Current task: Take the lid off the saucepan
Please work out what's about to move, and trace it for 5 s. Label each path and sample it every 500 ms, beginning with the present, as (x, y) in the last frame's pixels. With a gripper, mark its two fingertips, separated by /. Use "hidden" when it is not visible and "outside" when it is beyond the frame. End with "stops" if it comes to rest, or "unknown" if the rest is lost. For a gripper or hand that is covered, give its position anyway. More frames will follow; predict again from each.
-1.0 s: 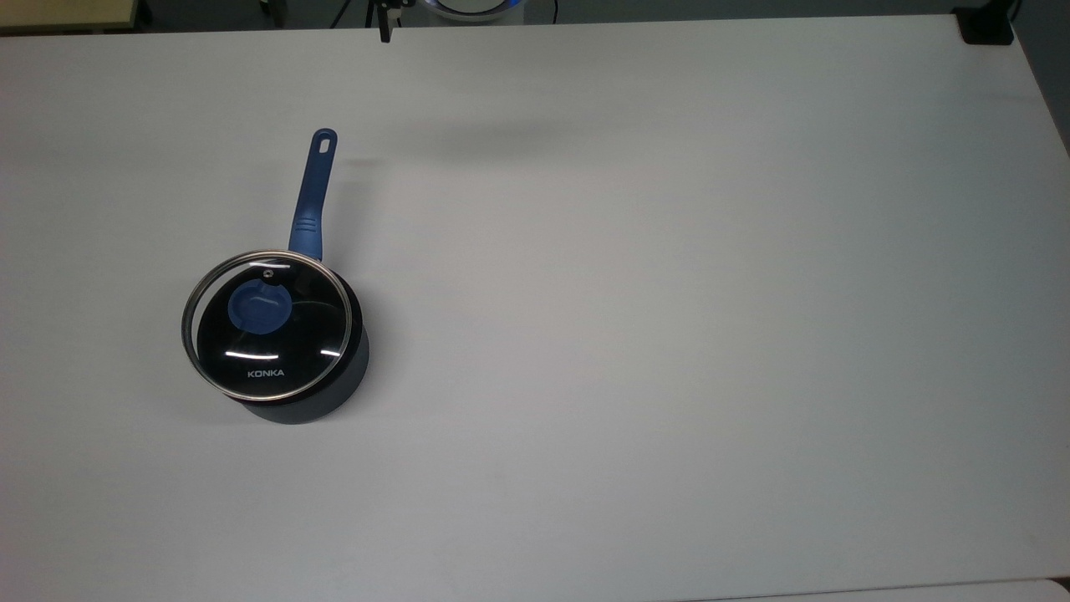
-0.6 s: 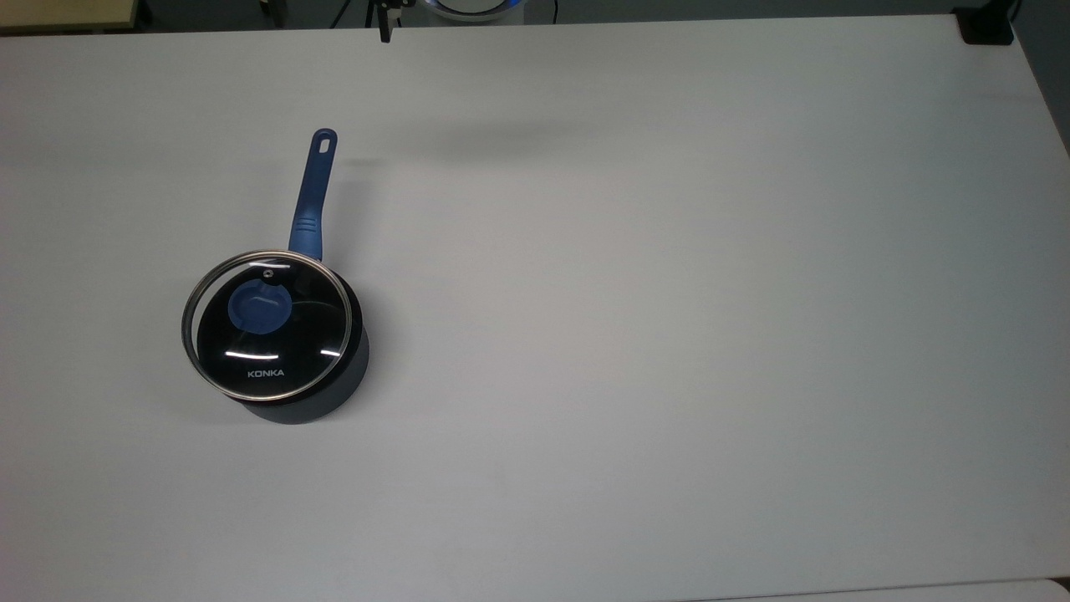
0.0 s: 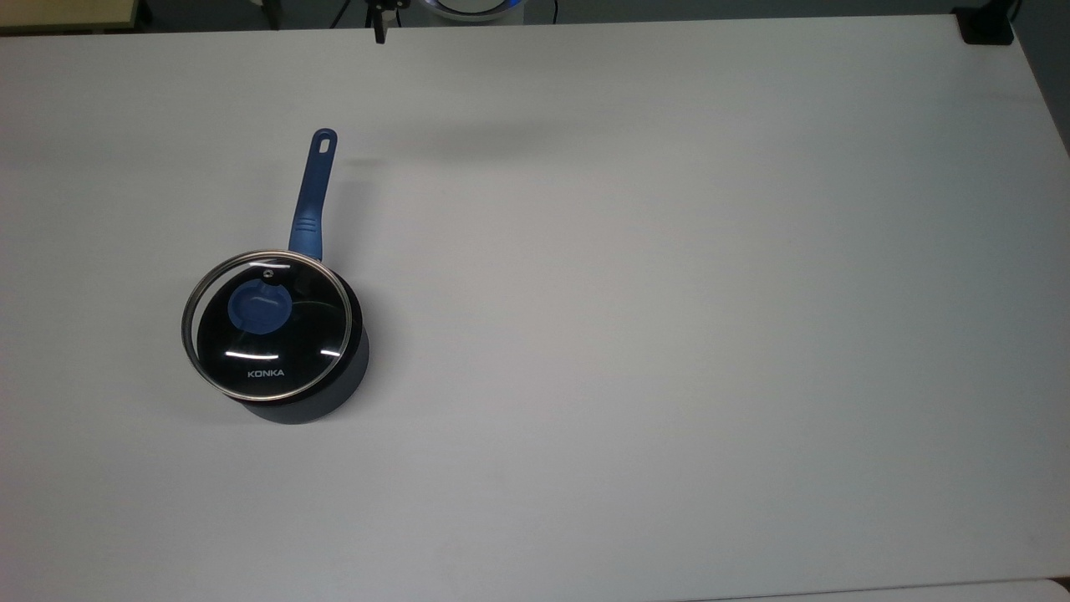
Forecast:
glass lid with blue knob: (267, 324) (267, 324) (267, 324) (267, 324) (267, 324) (264, 322) (260, 318) (357, 185) (470, 136) (495, 168) (515, 229)
gripper: (279, 28)/(374, 37) (210, 125)/(301, 139) (212, 254)/(285, 288) (220, 291)/(288, 328) (224, 300)/(288, 333) (232, 309)/(283, 335) (227, 307)/(277, 333) (316, 169)/(376, 185) (448, 124)/(502, 121) (476, 171)/(526, 160) (492, 225)/(541, 221)

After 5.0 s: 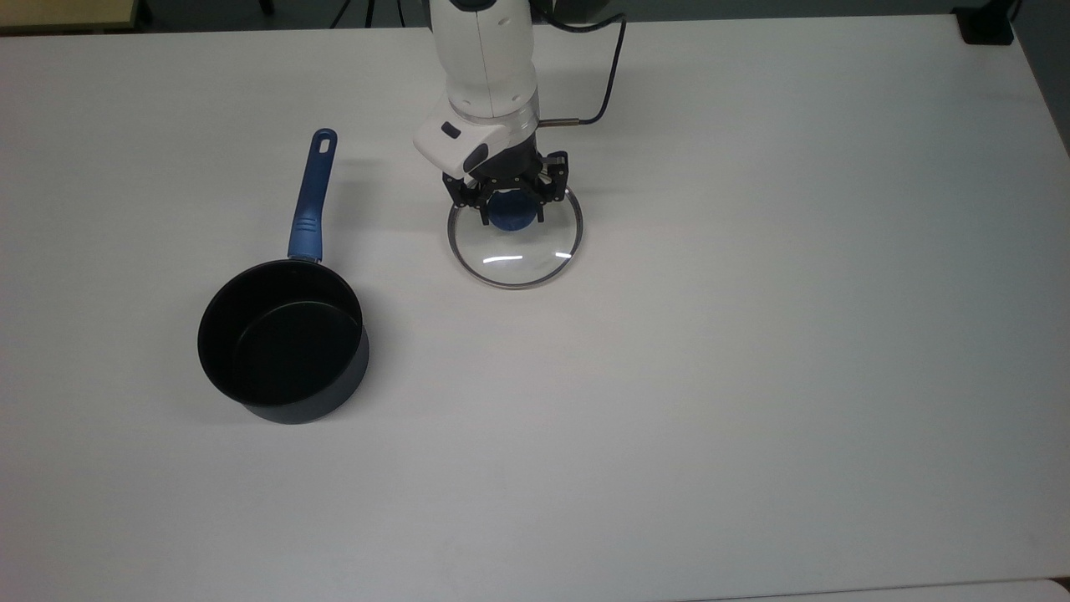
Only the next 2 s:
gripper: (492, 224)/(541, 220) (469, 203)/(543, 207) (339, 22)/(424, 37) (260, 4)/(354, 13) (270, 12)/(365, 16)

